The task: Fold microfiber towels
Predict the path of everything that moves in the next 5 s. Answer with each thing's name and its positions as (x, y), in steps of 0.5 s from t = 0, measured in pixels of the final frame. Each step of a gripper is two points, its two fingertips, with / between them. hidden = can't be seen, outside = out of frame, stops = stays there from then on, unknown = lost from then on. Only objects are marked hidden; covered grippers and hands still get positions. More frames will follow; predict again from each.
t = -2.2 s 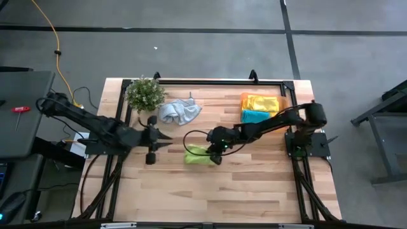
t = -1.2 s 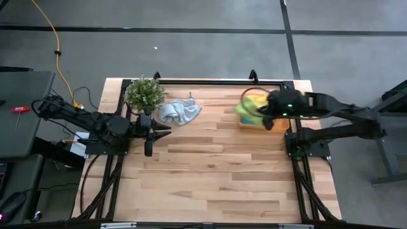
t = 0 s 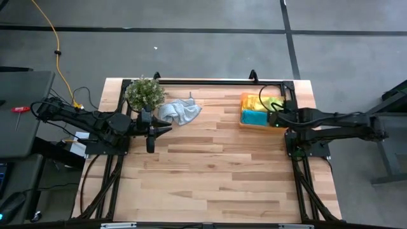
robot's left gripper: (172, 125)/(173, 128) (172, 125)/(173, 128) (172, 125)/(173, 128) (172, 125)/(173, 128) (172, 125)/(173, 128) (172, 125)/(173, 128) (172, 125)/(173, 128) (172, 126)/(172, 129) (172, 126)/(172, 129) (174, 111)/(175, 114) (180, 110)/(182, 117)
robot's right gripper: (280, 112)/(280, 112) (278, 117)/(278, 117) (275, 122)/(279, 121) (277, 112)/(285, 112) (270, 117)/(271, 117) (281, 117)/(281, 117) (284, 106)/(284, 106) (274, 107)/(274, 107) (281, 109)/(281, 109) (259, 89)/(259, 89) (252, 92)/(252, 92)

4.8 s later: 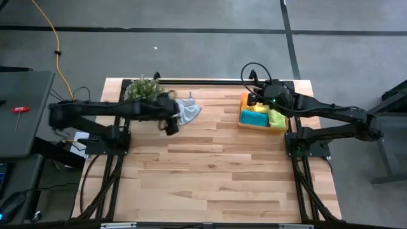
light blue waffle towel: (180, 111) (180, 111) (180, 112) (187, 134) (190, 153) (191, 153) (192, 151) (194, 150) (200, 149) (206, 150) (207, 152)
robot's left gripper: (178, 111)/(180, 117) (178, 110)/(180, 118) (176, 117)/(177, 117) (186, 148)/(186, 148) (185, 159)/(185, 159) (186, 157)/(186, 157) (187, 159)/(187, 159) (196, 159)/(196, 159) (198, 155)/(198, 159) (199, 152)/(198, 158) (196, 160)/(196, 167)
robot's right gripper: (254, 89)/(254, 89) (251, 94)/(251, 94) (250, 95)/(250, 95) (241, 115)/(241, 115) (227, 154)/(227, 152) (217, 184)/(214, 175) (210, 181)/(209, 173) (222, 172)/(222, 172) (237, 170)/(237, 170) (248, 168)/(248, 168) (248, 162)/(248, 162)

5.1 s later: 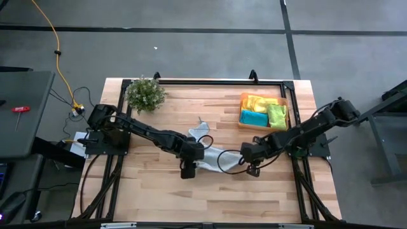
light blue waffle towel: (207, 152) (205, 155) (203, 157) (202, 157) (202, 157) (202, 153) (203, 133) (199, 100) (197, 107) (201, 152) (202, 148)
robot's left gripper: (196, 162)/(196, 168) (192, 173)/(192, 180) (190, 180)/(191, 187) (192, 181)/(192, 188) (190, 183)/(190, 190) (184, 176)/(184, 176) (174, 125)/(174, 125) (162, 71)/(162, 71) (162, 112)/(162, 112) (162, 173)/(162, 173) (167, 170)/(167, 170)
robot's right gripper: (248, 162)/(248, 162) (247, 161)/(247, 161) (247, 161)/(247, 161) (247, 161)/(247, 161) (247, 161)/(247, 161) (245, 161)/(245, 161) (237, 130)/(237, 130) (244, 82)/(244, 82) (239, 116)/(239, 116) (235, 175)/(235, 175) (240, 164)/(240, 164)

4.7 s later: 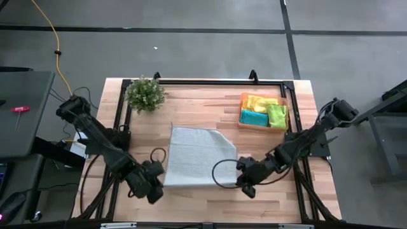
light blue waffle towel: (200, 158) (203, 142) (198, 91) (202, 129) (204, 160) (205, 157) (205, 151) stops
robot's left gripper: (161, 187)/(161, 187) (167, 133)/(167, 133) (155, 80)/(155, 80) (162, 134)/(162, 134) (165, 193)/(165, 193) (172, 162)/(172, 162) (171, 137)/(171, 137) (174, 132)/(174, 132) (171, 132)/(171, 132) (171, 131)/(171, 132) (167, 125)/(172, 129)
robot's right gripper: (237, 185)/(237, 185) (240, 129)/(240, 129) (246, 82)/(246, 82) (236, 140)/(236, 140) (240, 188)/(240, 188) (234, 157)/(234, 157) (236, 137)/(236, 137) (237, 136)/(237, 136) (235, 134)/(235, 134) (235, 134)/(235, 134) (233, 129)/(239, 125)

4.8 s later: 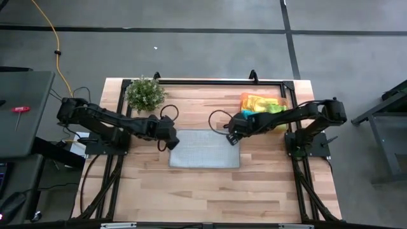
robot's left gripper: (168, 129)/(171, 132) (171, 133)/(174, 140) (174, 127)/(177, 132) (175, 127)/(178, 130) (174, 129)/(176, 131) (174, 130)/(174, 130) (170, 130)/(171, 130) (170, 126)/(172, 129) (169, 155)/(169, 162) (172, 165)/(171, 171) (172, 166)/(171, 172)
robot's right gripper: (235, 133)/(238, 131) (237, 136)/(242, 129) (236, 146)/(241, 140) (235, 145)/(241, 139) (235, 145)/(241, 139) (235, 145)/(241, 139) (235, 144)/(241, 139) (235, 144)/(240, 139) (231, 147)/(235, 141) (231, 146)/(235, 140) (232, 162)/(233, 153)

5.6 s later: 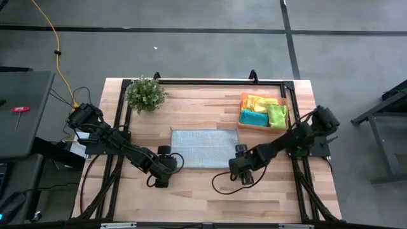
light blue waffle towel: (204, 149) (205, 151) (203, 163) stops
robot's left gripper: (172, 166)/(171, 172) (169, 168)/(169, 169) (167, 176)/(167, 176) (167, 158)/(167, 158) (168, 155)/(168, 155) (168, 154)/(169, 154) (165, 141)/(167, 147) (157, 158)/(159, 164) (155, 159)/(158, 164) (157, 156)/(160, 161) (158, 153)/(161, 158)
robot's right gripper: (238, 172)/(236, 163) (239, 169)/(239, 168) (239, 179)/(239, 179) (236, 157)/(236, 157) (236, 156)/(236, 156) (236, 157)/(237, 156) (244, 154)/(248, 145) (245, 163)/(252, 163) (234, 161)/(240, 162) (231, 159)/(238, 161) (234, 159)/(237, 160)

